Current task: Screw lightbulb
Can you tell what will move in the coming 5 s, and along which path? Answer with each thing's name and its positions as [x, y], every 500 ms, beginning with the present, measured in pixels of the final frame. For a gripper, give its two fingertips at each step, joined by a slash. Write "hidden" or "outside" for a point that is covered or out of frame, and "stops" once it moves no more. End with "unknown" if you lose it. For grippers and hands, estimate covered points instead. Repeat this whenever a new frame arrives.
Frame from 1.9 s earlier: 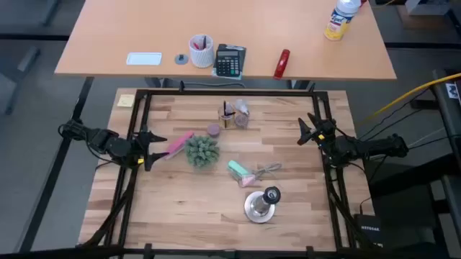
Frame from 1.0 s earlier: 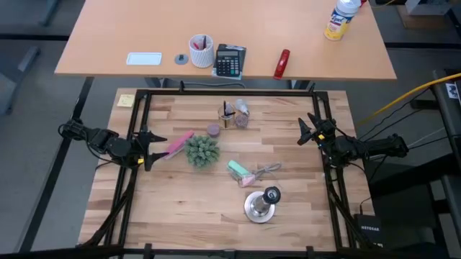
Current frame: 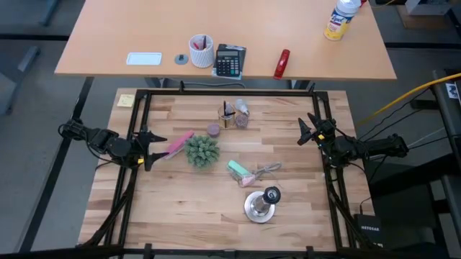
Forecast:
robot's left gripper: [167, 140]/[169, 153] [167, 140]/[169, 153] [168, 140]/[170, 151] [169, 137]/[170, 147] [167, 131]/[167, 143] [167, 132]/[167, 143] [167, 132]/[166, 142] [166, 130]/[164, 139] [181, 136]/[181, 146] [204, 150]/[206, 160] [239, 155]/[240, 170]
robot's right gripper: [299, 119]/[308, 114] [299, 119]/[308, 114] [299, 119]/[308, 114] [299, 119]/[308, 114] [299, 119]/[308, 114] [293, 124]/[300, 118] [290, 130]/[294, 124] [288, 136]/[291, 128] stops

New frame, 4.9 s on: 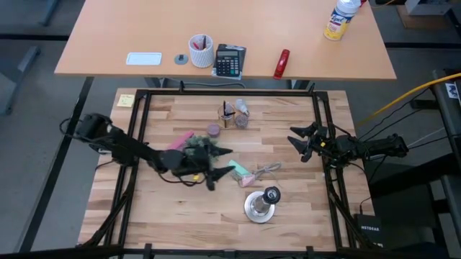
silver lamp base with black socket: [263, 204] [263, 204] [263, 204] [263, 204] [263, 204] [263, 204] [262, 199] [258, 193] [246, 180] [243, 166] [243, 160]
white light bulb: [242, 107] [242, 107] [242, 107] [242, 107] [242, 107] [242, 107] [242, 107] [242, 107] [242, 107] [245, 103] [250, 100]
bundled gray lamp cord: [267, 170] [267, 170] [267, 170] [267, 170] [267, 170] [267, 170] [265, 167] [261, 162] [247, 147] [237, 133] [234, 128]
mint green tube: [239, 169] hidden hidden [239, 169] [239, 169] [239, 169] hidden hidden hidden [220, 156] [220, 156]
small jar with purple lid: [241, 121] [241, 121] [241, 121] [241, 121] [241, 121] [241, 121] [241, 121] [241, 121] [241, 121] [239, 115] [238, 112]
robot's left gripper: [233, 152]/[235, 167] [254, 172]/[252, 188] [264, 181]/[261, 197] [265, 186]/[262, 202] [278, 194]/[273, 210] [280, 192]/[276, 205] [280, 189]/[279, 193] [265, 179]/[265, 182] [254, 166]/[254, 169] [255, 147]/[256, 150] [255, 147]/[256, 155]

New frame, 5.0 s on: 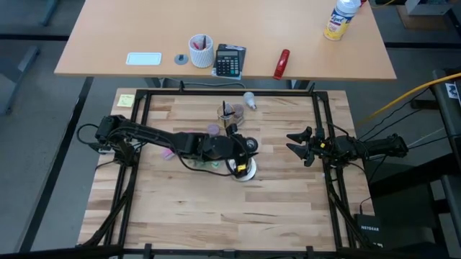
robot's left gripper: [255, 147]/[256, 155] [253, 145]/[256, 158] [233, 148]/[236, 161] [222, 160]/[225, 173] stops
robot's right gripper: [286, 145]/[287, 137] [286, 145]/[287, 137] [286, 144]/[287, 137] [288, 130]/[291, 124] [279, 116]/[287, 112] [263, 106]/[270, 102] [246, 110]/[253, 106] [248, 108]/[256, 103] [248, 113]/[255, 108] stops

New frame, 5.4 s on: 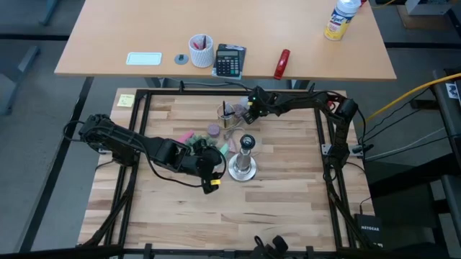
white light bulb: [246, 104] [249, 106] [252, 110] [252, 108] [261, 93] [279, 83] [295, 85] [279, 113] [262, 127] [249, 131] [248, 133]
robot's left gripper: [219, 160]/[223, 172] [219, 160]/[223, 172] [219, 160]/[223, 172] [219, 160]/[223, 172] [219, 160]/[223, 172] [223, 156]/[227, 168] [230, 167]/[233, 181] [235, 156]/[239, 171] [231, 143]/[239, 157] stops
robot's right gripper: [253, 115]/[256, 113] [255, 117]/[258, 115] [260, 118]/[263, 116] [257, 118]/[260, 115] [266, 103]/[269, 100] [282, 96]/[284, 93] [292, 99]/[291, 94] [272, 127]/[271, 121] [253, 137]/[252, 131] [246, 139]/[245, 133] [248, 141]/[247, 135]

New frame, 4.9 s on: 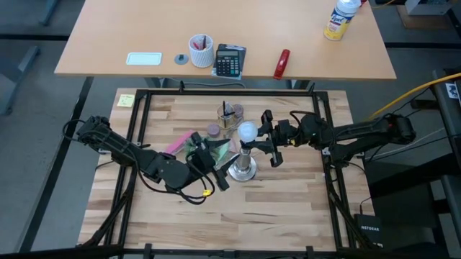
robot's left gripper: [230, 140]/[239, 154] [230, 137]/[239, 151] [231, 130]/[240, 144] [231, 130]/[240, 144] [231, 130]/[240, 144] [231, 131]/[240, 144] [230, 131]/[240, 145] [239, 121]/[248, 137] [247, 113]/[254, 128] [250, 119]/[255, 132] [250, 122]/[254, 132]

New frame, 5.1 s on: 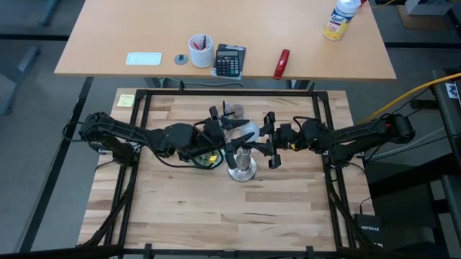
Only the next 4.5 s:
robot's right gripper: [245, 143]/[244, 135] [245, 143]/[244, 135] [245, 143]/[244, 136] [245, 147]/[244, 133] [245, 147]/[244, 133] [248, 146]/[247, 131] [253, 145]/[252, 130] [260, 142]/[259, 127] [262, 141]/[261, 126] [263, 132]/[263, 126]

